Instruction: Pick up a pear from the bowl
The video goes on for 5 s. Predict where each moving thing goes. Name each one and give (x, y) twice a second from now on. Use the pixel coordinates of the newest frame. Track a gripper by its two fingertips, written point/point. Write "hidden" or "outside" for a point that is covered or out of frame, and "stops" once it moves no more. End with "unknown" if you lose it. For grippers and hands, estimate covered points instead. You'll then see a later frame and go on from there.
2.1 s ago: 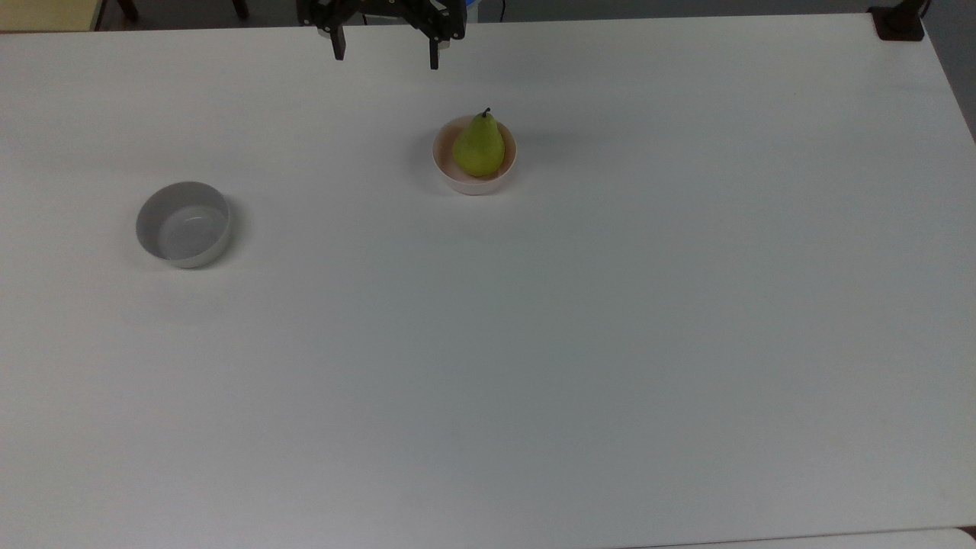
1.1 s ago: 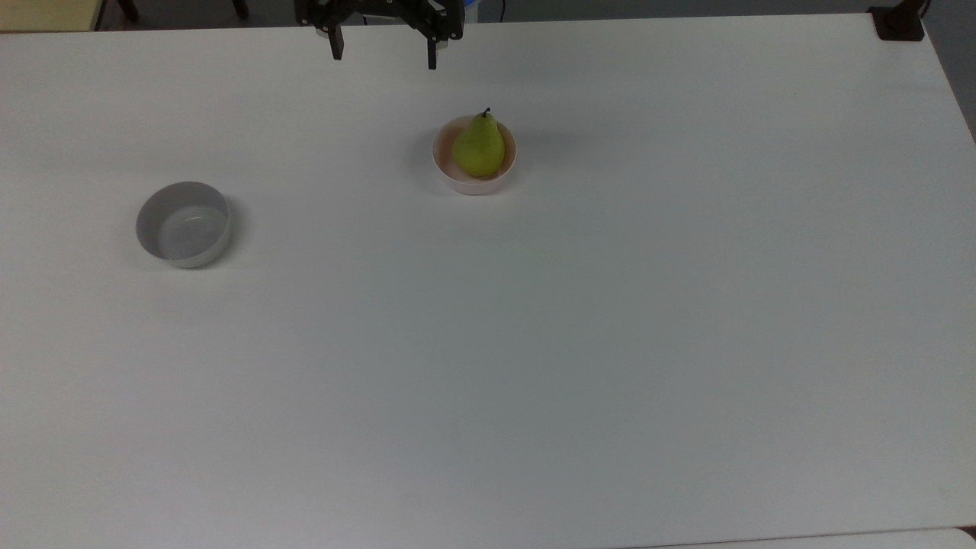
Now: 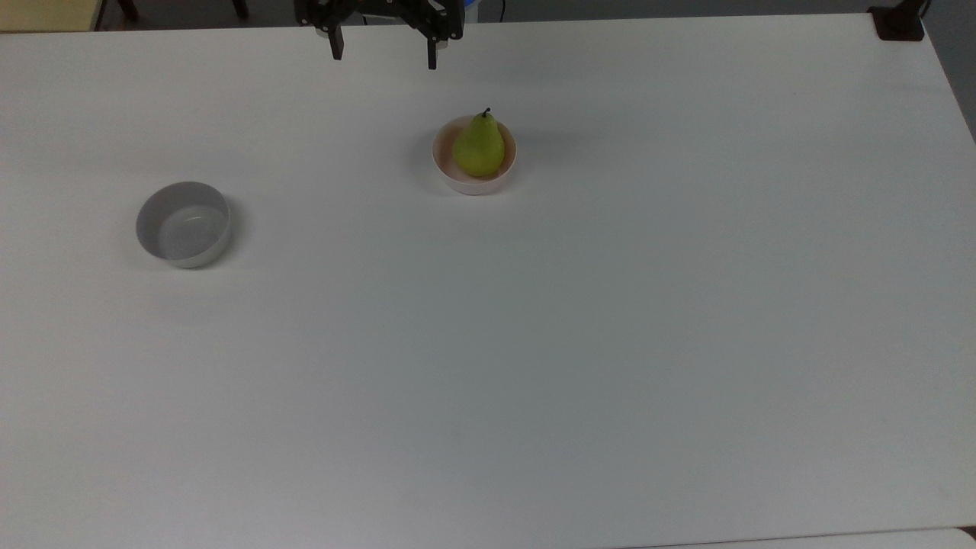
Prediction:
gripper: (343, 57)/(427, 63) (343, 56)/(427, 63) (350, 56)/(432, 61) (396, 63)/(470, 60) (445, 103)/(511, 94) (458, 129)/(519, 118) (463, 148)/(512, 138) (469, 148)/(504, 141) stops

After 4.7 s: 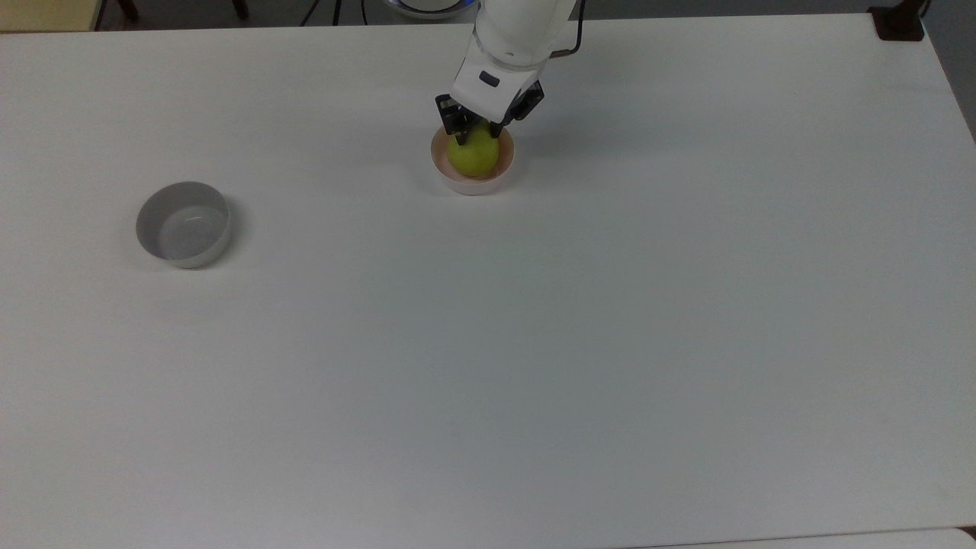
green pear: (473, 146) (472, 141) (475, 137) (446, 171) (398, 245) (371, 288) (359, 309) stops
gripper: (470, 146)/(501, 140) (468, 139)/(499, 133) (468, 131)/(501, 125) (435, 160)/(472, 157) (386, 235)/(425, 234) (355, 289)/(393, 290) (345, 302)/(382, 302) (335, 301)/(392, 302) (319, 291)/(395, 293) (327, 230)/(407, 233) (350, 152)/(432, 160)

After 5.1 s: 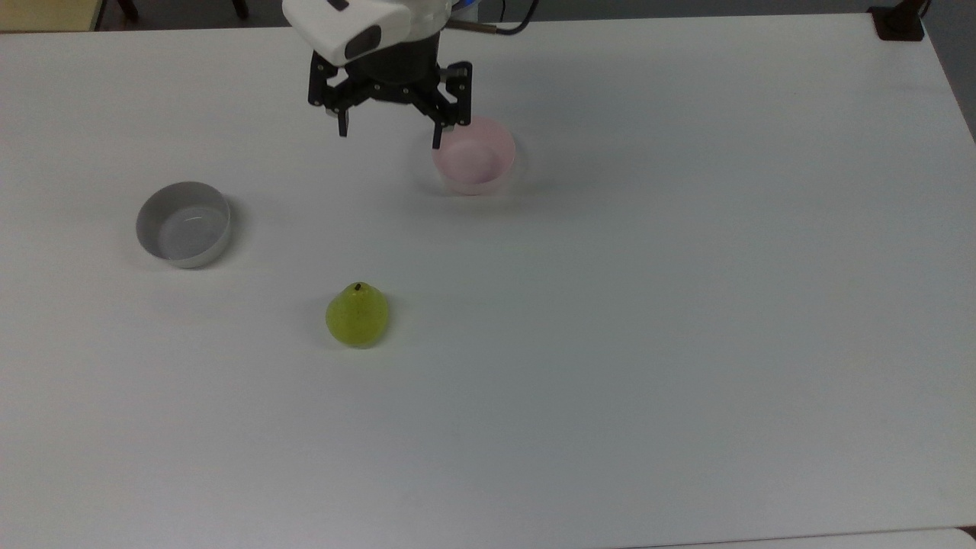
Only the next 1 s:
gripper: (349, 133)/(432, 143) (353, 93)/(436, 102) (350, 77)/(433, 87)

